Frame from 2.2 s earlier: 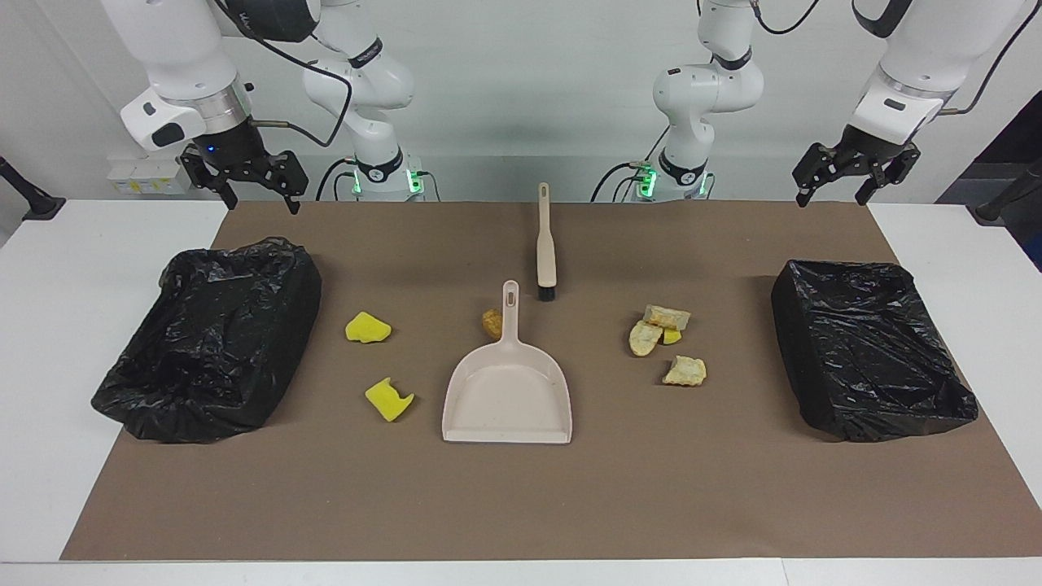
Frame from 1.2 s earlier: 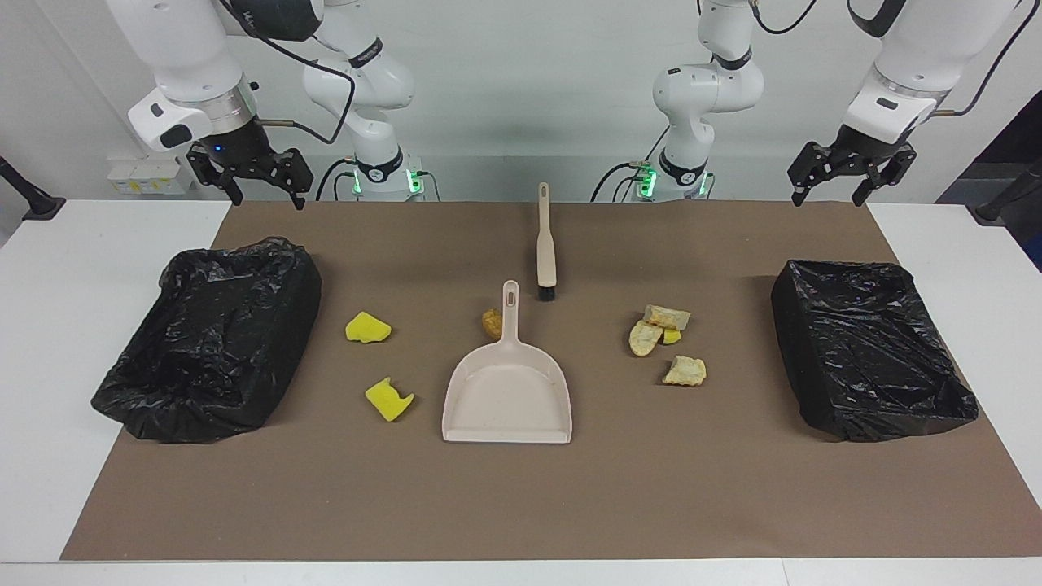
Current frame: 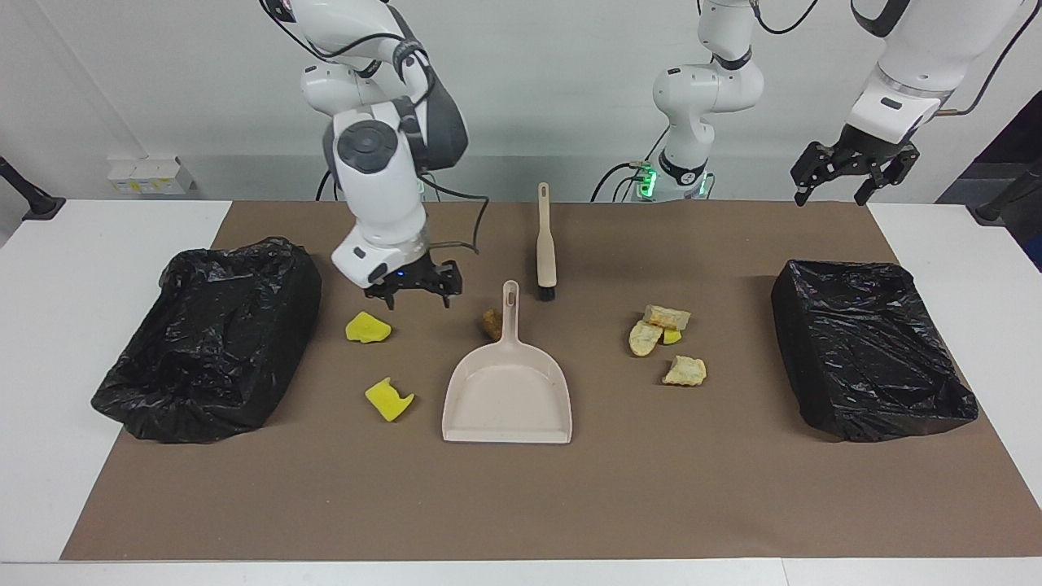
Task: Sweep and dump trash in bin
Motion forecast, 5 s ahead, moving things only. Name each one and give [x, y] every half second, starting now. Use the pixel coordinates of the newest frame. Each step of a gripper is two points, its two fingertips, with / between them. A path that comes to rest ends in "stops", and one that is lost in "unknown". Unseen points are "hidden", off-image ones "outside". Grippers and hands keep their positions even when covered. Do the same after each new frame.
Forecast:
beige dustpan: [508, 384] [508, 384] [508, 384] [508, 384] [507, 384] [486, 385] [453, 386] [435, 382] [423, 374] [423, 374] [450, 364]
beige hand brush: [545, 247] [545, 247] [545, 247] [545, 247] [545, 247] [545, 247] [545, 247] [545, 247] [545, 247] [545, 247] [577, 253]
robot's left gripper: [803, 201]/[859, 200] [803, 201]/[859, 200] [803, 201]/[858, 200] [800, 200]/[856, 199] [793, 201]/[848, 201] [733, 204]/[786, 204] [638, 205]/[686, 205] [550, 204]/[592, 204] [528, 224]/[566, 223] [535, 224]/[559, 224] [550, 221]/[560, 221]
robot's right gripper: [390, 305]/[441, 303] [454, 311]/[502, 312] [484, 327]/[528, 328] [492, 329]/[521, 330] [495, 330]/[518, 330] [487, 327]/[502, 327] [421, 328]/[436, 323] [378, 341]/[391, 331] [356, 349]/[366, 336] stops

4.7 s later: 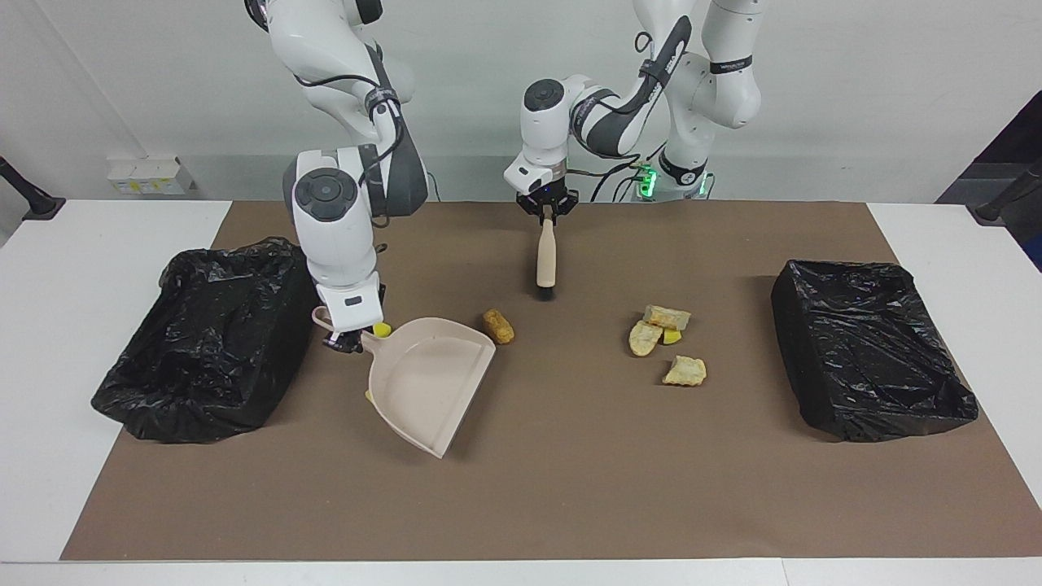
beige dustpan: [423, 374] [462, 359] [518, 338] [533, 338] [535, 337] [535, 332] stops
beige hand brush: [545, 247] [591, 256] [676, 271] [741, 289] [764, 309] [731, 316] [677, 311] [618, 306] [616, 298] [670, 317] [687, 378]
oblong bread piece: [666, 317] [666, 317] [666, 317] [666, 317] [666, 317] [666, 317] [634, 314] [590, 306] [547, 317] [534, 322] [534, 322]
small striped croissant: [645, 337] [645, 337] [645, 337] [645, 337] [645, 337] [645, 337] [631, 339] [599, 340] [580, 344] stops
pale bread chunk: [684, 371] [684, 371] [684, 371] [684, 371] [684, 371] [684, 371] [661, 379] [638, 386] stops
yellow and green sponge piece: [669, 334] [669, 334] [669, 334] [669, 334] [669, 334] [669, 334] [646, 329] [598, 321] [590, 311] [639, 329] [658, 386]
robot's left gripper: [540, 224]/[552, 224] [563, 222]/[574, 221] [656, 236]/[669, 234] [736, 262]/[748, 259] [738, 284]/[750, 280] [708, 286]/[719, 282] [659, 286]/[670, 284] [598, 279]/[608, 279] [583, 267]/[594, 267] [652, 273]/[664, 274] [676, 345]/[689, 345]
robot's right gripper: [357, 350]/[367, 337] [378, 347]/[386, 333] [455, 323]/[460, 310] [489, 323]/[493, 311] [475, 329]/[479, 317] stops

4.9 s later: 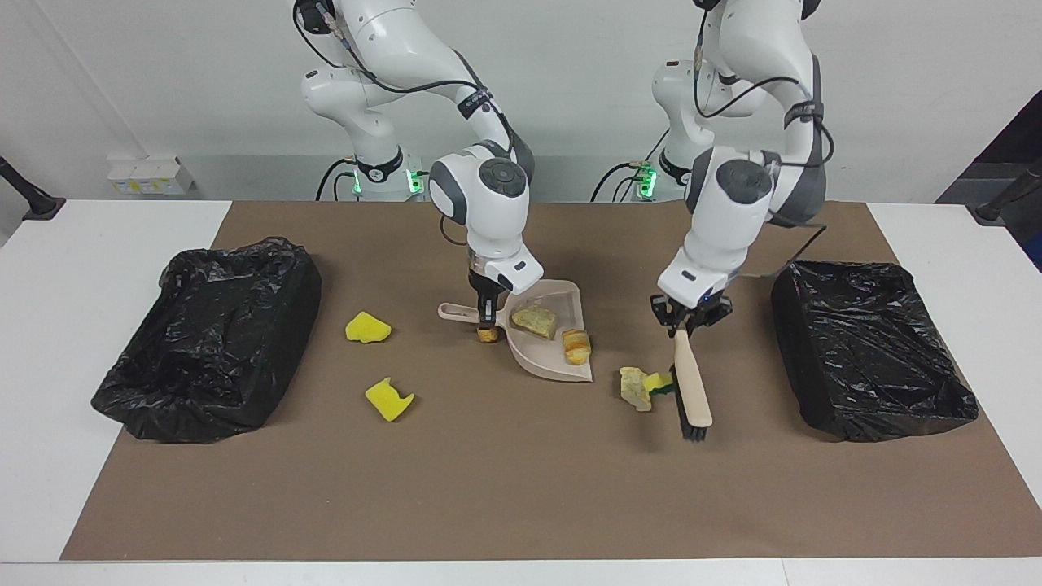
beige dustpan: [542, 329] [541, 329] [540, 330] [537, 331] [533, 332] [526, 328] [526, 321] [532, 318] [532, 318] [525, 322] [513, 323]
beige hand brush: [689, 376] [677, 389] [633, 341] [621, 307] [666, 303] [739, 315] [703, 313] [641, 305] [587, 286] [598, 277] [606, 267]
oblong bread piece: [534, 322] [534, 322] [531, 321] [528, 321] [524, 321] [516, 317] [515, 310] [520, 306] [521, 300] [516, 301] [504, 301]
small striped croissant: [576, 345] [575, 345] [567, 345] [561, 345] [558, 345] [550, 341] [549, 334] [553, 334] [532, 321] [525, 322] [513, 322]
pale bread chunk: [635, 387] [635, 387] [603, 355] [586, 338] [585, 338] [579, 336] [578, 334] [579, 335] [542, 337] [534, 341] [522, 343]
yellow and green sponge piece: [658, 384] [658, 397] [630, 359] [616, 342] [620, 345] [624, 345] [624, 345] [609, 347] [563, 344] [558, 348] [548, 350]
robot's left gripper: [673, 335]/[686, 335] [670, 349]/[683, 350] [623, 304]/[634, 306] [604, 267]/[616, 270] [658, 264]/[670, 266] [714, 277]/[725, 278] [692, 281]/[702, 282] [630, 274]/[641, 275] [584, 257]/[595, 259] [588, 245]/[599, 247] [606, 231]/[618, 231]
robot's right gripper: [484, 329]/[484, 317] [483, 329]/[483, 317] [483, 329]/[483, 317] [479, 331]/[480, 319] [477, 331]/[478, 319] [469, 330]/[469, 318] [469, 323]/[468, 311] [476, 319]/[475, 307] [476, 319]/[475, 307] [473, 321]/[473, 309] [461, 326]/[462, 314]

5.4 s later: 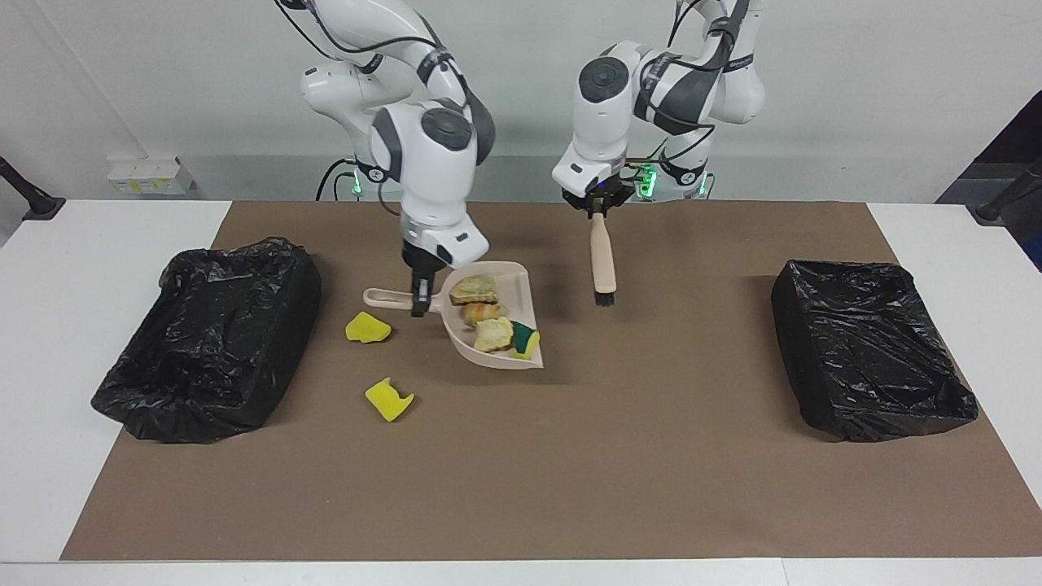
beige dustpan: [482, 313] [386, 315] [274, 320] [158, 306] [115, 290] [127, 276] [112, 268] [205, 284] [275, 288] [351, 296] [421, 316]
beige hand brush: [601, 252] [571, 254] [553, 259] stops
oblong bread piece: [472, 290] [383, 290] [280, 293] [174, 278] [149, 265] [189, 259] [195, 283] hidden [195, 283] stops
small striped croissant: [482, 314] [389, 314] [280, 317] [171, 303] [138, 291] [195, 290] [205, 309] hidden [205, 309] stops
pale bread chunk: [493, 334] [393, 338] [277, 345] [162, 329] [142, 316] [218, 307] [247, 296] [267, 293] hidden [275, 282] [275, 282]
yellow and green sponge piece: [523, 340] [427, 346] [314, 353] [199, 342] [169, 333] [193, 347] [189, 366] stops
robot's left gripper: [590, 217]/[602, 216] [547, 220]/[558, 219] [540, 234]/[550, 233] [537, 243]/[552, 242] [546, 257]/[585, 249] [621, 271]/[662, 261] [697, 274]/[741, 270] [766, 252]/[816, 254] [811, 196]/[867, 198] [809, 190]/[867, 192] [807, 191]/[862, 189]
robot's right gripper: [418, 316]/[419, 303] [311, 322]/[314, 308] [200, 316]/[207, 301] [60, 290]/[70, 276] [20, 266]/[29, 252] [43, 244]/[50, 230] [23, 231]/[31, 218] [126, 263]/[134, 250] [192, 273]/[199, 261] [276, 272]/[286, 261] [373, 276]/[386, 268]

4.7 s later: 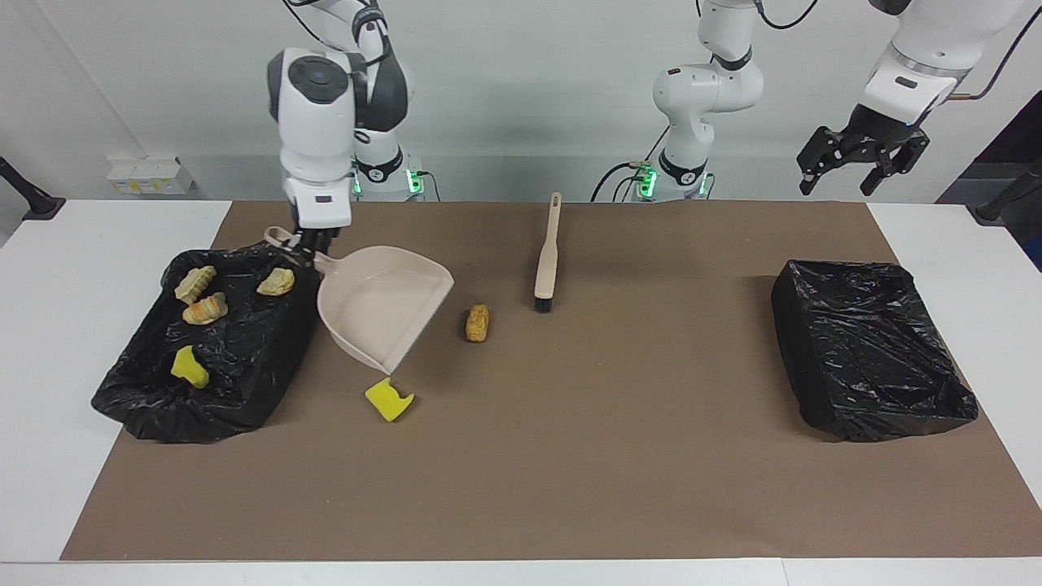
beige dustpan: [376, 300] [442, 324] [501, 351] [545, 385] [562, 404] stops
robot's right gripper: [308, 271]/[318, 260] [398, 278]/[412, 271] [473, 295]/[488, 293] [540, 331]/[555, 331] [543, 351]/[569, 350] [521, 316]/[569, 315] [522, 262]/[566, 263] [530, 242]/[566, 244] [535, 224]/[566, 226] stops

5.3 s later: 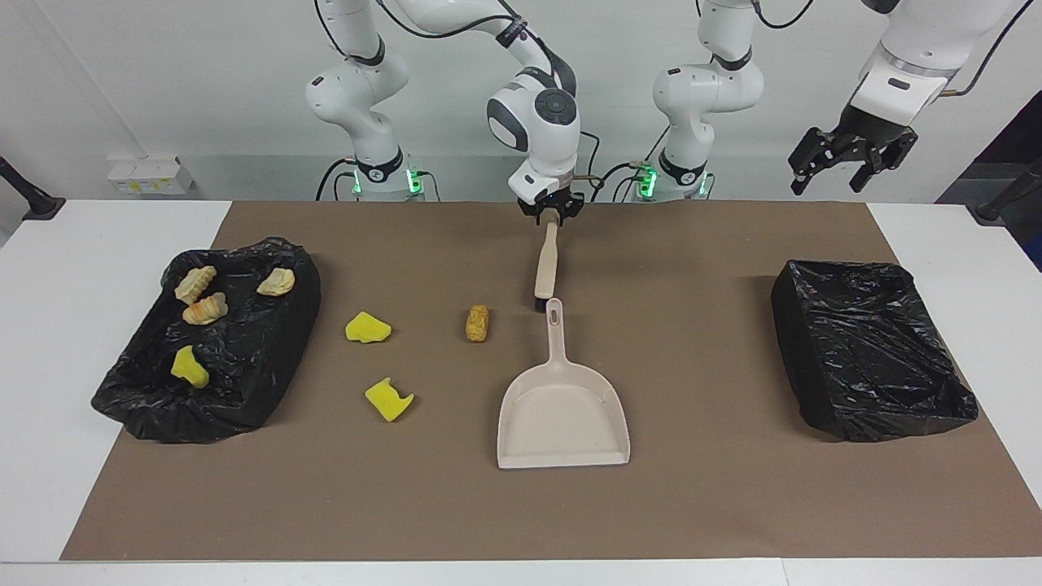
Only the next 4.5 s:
beige dustpan: [562, 407] [562, 407] [562, 407] [562, 407] [562, 407] [562, 407] [562, 407] [568, 409] [576, 414] [613, 366]
beige hand brush: [547, 259] [547, 259] [551, 259] [540, 257] [499, 253] [410, 288] [347, 309] [362, 317] [421, 316] [451, 320]
yellow sponge piece: [368, 327] [368, 327] [368, 327] [368, 327] [368, 327] [368, 327] [368, 327] [392, 325] [447, 319] [480, 315]
golden brown nugget: [477, 322] [477, 322] [477, 322] [477, 322] [477, 322] [477, 322] [477, 322] [477, 322] [490, 320] [511, 320]
robot's left gripper: [800, 190]/[854, 187] [800, 190]/[854, 187] [803, 190]/[858, 186] [793, 210]/[849, 208] [660, 273]/[712, 272] [559, 331]/[606, 328] [546, 336]/[592, 332] [538, 337]/[571, 334] [569, 347]/[584, 348] [643, 302]/[658, 308]
robot's right gripper: [539, 223]/[560, 224] [546, 223]/[564, 223] [548, 224]/[561, 224] [542, 221]/[553, 222] [511, 211]/[522, 214] [425, 239]/[437, 242] [344, 267]/[356, 269] [356, 274]/[368, 275] [418, 275]/[430, 274] [466, 268]/[478, 266]

